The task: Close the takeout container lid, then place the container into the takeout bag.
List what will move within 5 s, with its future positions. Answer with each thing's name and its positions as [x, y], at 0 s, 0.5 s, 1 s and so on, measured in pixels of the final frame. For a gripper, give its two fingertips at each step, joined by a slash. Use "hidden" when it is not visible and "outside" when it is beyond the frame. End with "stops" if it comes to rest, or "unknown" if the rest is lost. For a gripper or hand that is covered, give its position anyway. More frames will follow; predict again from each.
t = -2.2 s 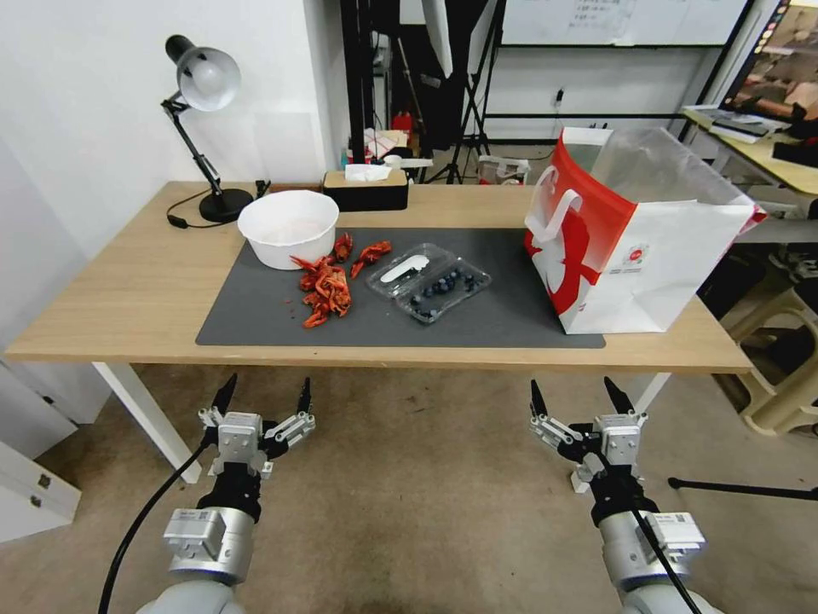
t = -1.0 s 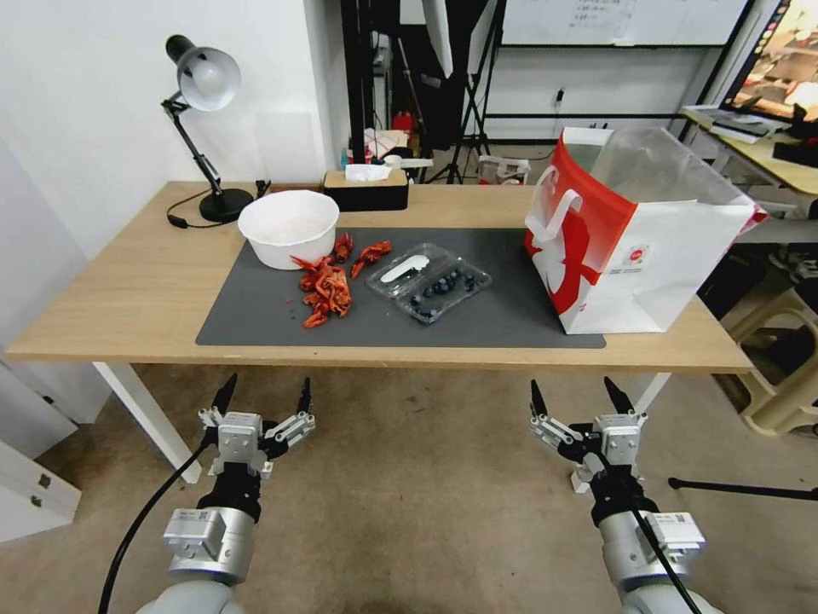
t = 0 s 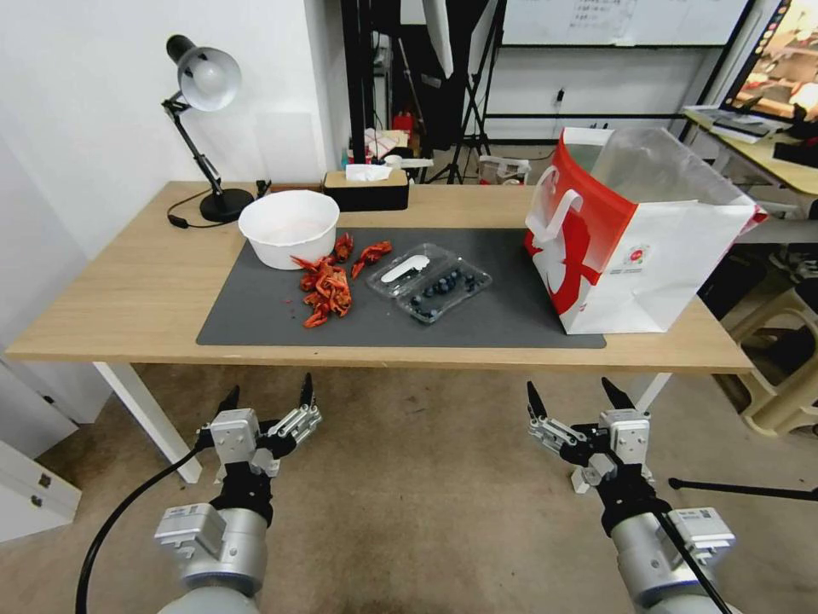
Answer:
robot's left gripper: [241, 387]/[309, 375] [247, 392]/[315, 381] [261, 396]/[326, 388] [251, 398]/[316, 389] [247, 403]/[312, 394] [244, 406]/[310, 396] [245, 403]/[310, 393] stops
robot's right gripper: [602, 379]/[530, 384] [605, 378]/[533, 382] [594, 342]/[527, 345] [534, 301]/[481, 294] [501, 294]/[449, 281] [494, 299]/[442, 288] [479, 312]/[429, 302] [480, 318]/[430, 306] [484, 322]/[435, 310] [505, 321]/[455, 309] [513, 322]/[462, 309]

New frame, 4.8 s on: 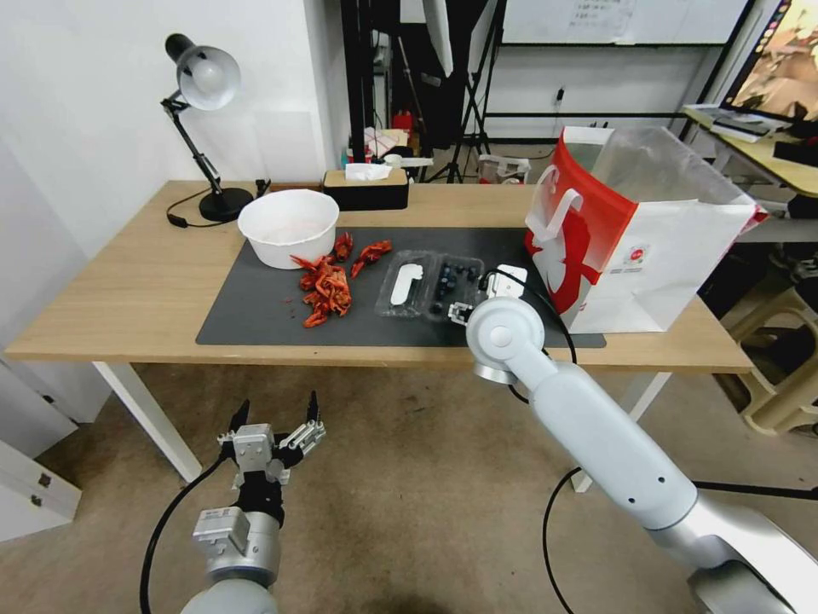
robot's left gripper: [251, 402]/[314, 393] [252, 402]/[315, 394] [253, 403]/[316, 395] [252, 402]/[316, 394] [256, 402]/[320, 393] [261, 402]/[325, 395] [279, 397]/[339, 385] [332, 364]/[366, 331] [414, 346]/[444, 311] [436, 334]/[470, 301] [452, 330]/[487, 296]
robot's right gripper: [510, 321]/[460, 309] [519, 321]/[468, 308] [528, 320]/[478, 306] [524, 289]/[473, 276] [596, 320]/[529, 329] [610, 389]/[540, 393] [592, 395]/[524, 399] [581, 395]/[515, 403] [586, 402]/[519, 408] stops

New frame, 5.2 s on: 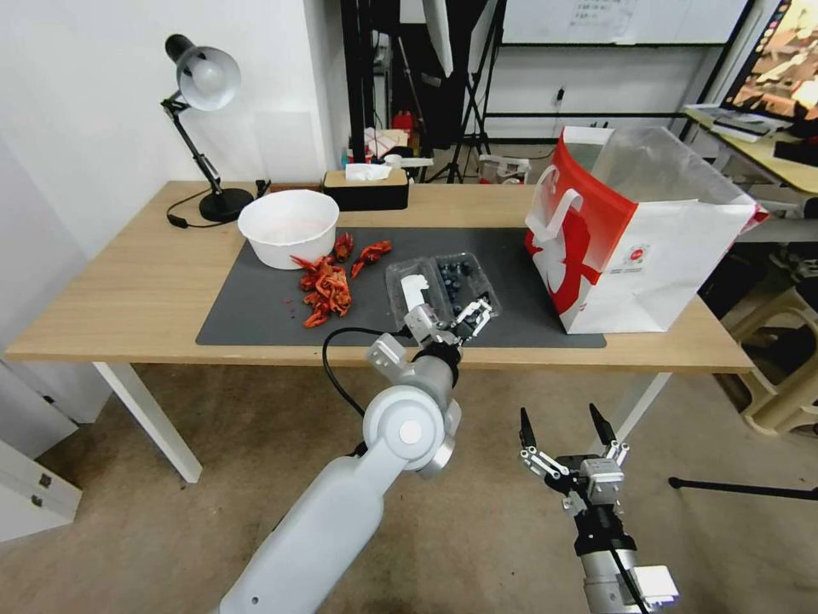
clear plastic blueberry container: [442, 293] [442, 293] [442, 292] [442, 291] [442, 289] [447, 281] [451, 278] [457, 276] [466, 272] stops
robot's left gripper: [453, 331]/[488, 298] [444, 333]/[479, 300] [437, 329]/[471, 296] [428, 326]/[461, 291] [427, 322]/[457, 286] [434, 306]/[464, 270] [426, 283]/[466, 259] [435, 275]/[480, 260] [453, 273]/[502, 271] [488, 278]/[537, 293] [490, 276]/[538, 290]

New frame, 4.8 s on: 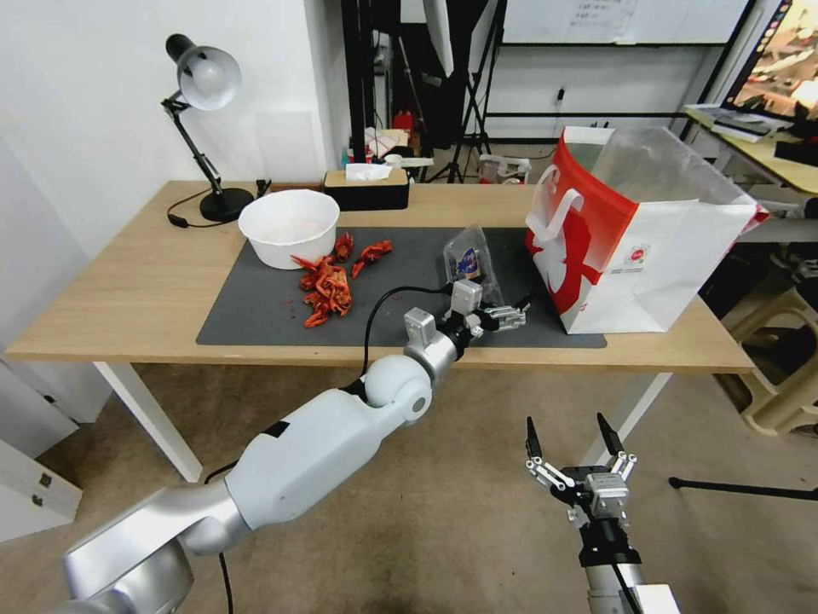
robot's left gripper: [488, 278]/[535, 293] [493, 278]/[538, 289] [473, 278]/[510, 266] [480, 279]/[495, 274] [484, 284]/[484, 284] [480, 281]/[480, 281] [477, 281]/[477, 281] [473, 281]/[473, 280] stops
robot's right gripper: [598, 415]/[530, 419] [601, 415]/[534, 419] [602, 417]/[534, 421] [601, 410]/[533, 413] [596, 312]/[560, 287] [555, 300]/[529, 269] [542, 284]/[512, 253] [535, 278]/[497, 257] [525, 266]/[486, 247] [508, 274]/[469, 259] [506, 278]/[467, 265]

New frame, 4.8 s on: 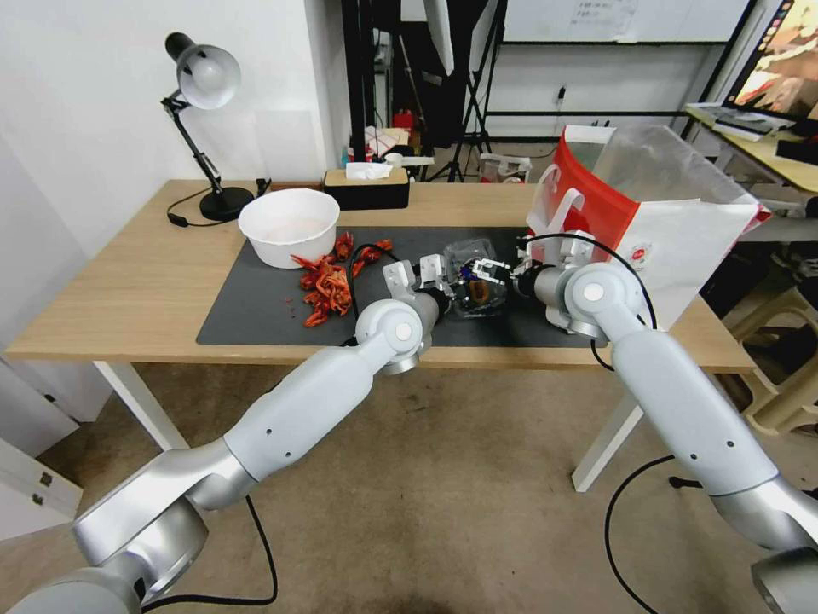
robot's left gripper: [470, 281]/[471, 281] [471, 280]/[471, 280] [475, 278]/[475, 278] [476, 277]/[477, 277] [475, 275]/[476, 275] [477, 274]/[477, 274] [477, 275]/[477, 275] [476, 271]/[476, 271] [449, 263]/[450, 263] [368, 274]/[377, 274] [300, 312]/[340, 316]
robot's right gripper: [508, 277]/[468, 263] [504, 281]/[464, 268] [497, 277]/[459, 264] [503, 276]/[464, 263] [496, 277]/[460, 262] [494, 278]/[463, 264] [485, 276]/[471, 269] [477, 274]/[477, 274] stops

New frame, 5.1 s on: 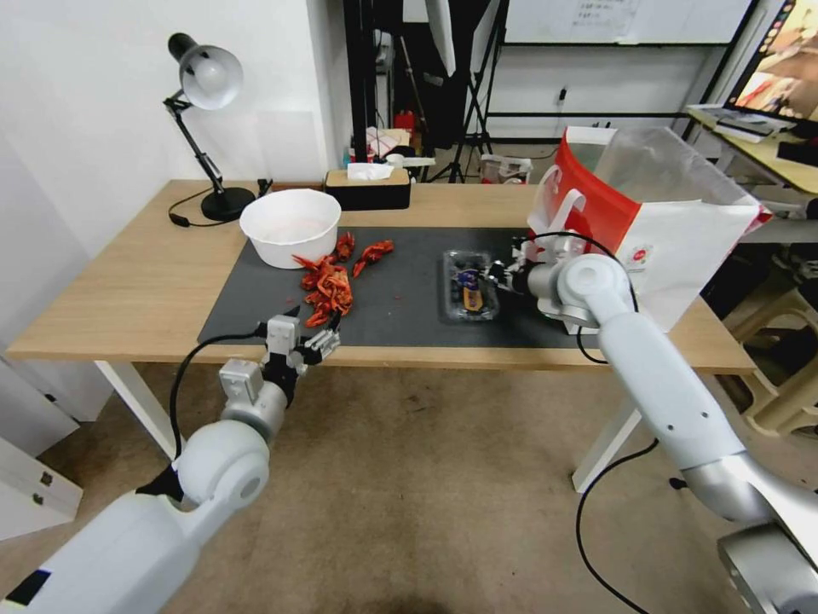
clear plastic blueberry container: [470, 285] [478, 288] [460, 255] [488, 198] [587, 104] [626, 104] [626, 141] hidden hidden hidden hidden
robot's left gripper: [289, 325]/[336, 330] [272, 357]/[327, 361] [268, 369]/[324, 371] [263, 369]/[319, 369] [263, 371]/[319, 370] [271, 371]/[326, 371] [276, 371]/[331, 371] [276, 368]/[331, 369] [267, 371]/[323, 370] [254, 380]/[311, 376] [260, 387]/[317, 383]
robot's right gripper: [485, 275]/[485, 275] [488, 276]/[488, 276] [469, 248]/[469, 248] [457, 169]/[456, 169] [613, 17]/[613, 16] [664, 93]/[663, 93] [661, 137]/[633, 130] [665, 114]/[605, 110] [634, 156]/[567, 172] [622, 300]/[559, 304] [601, 373]/[543, 371]

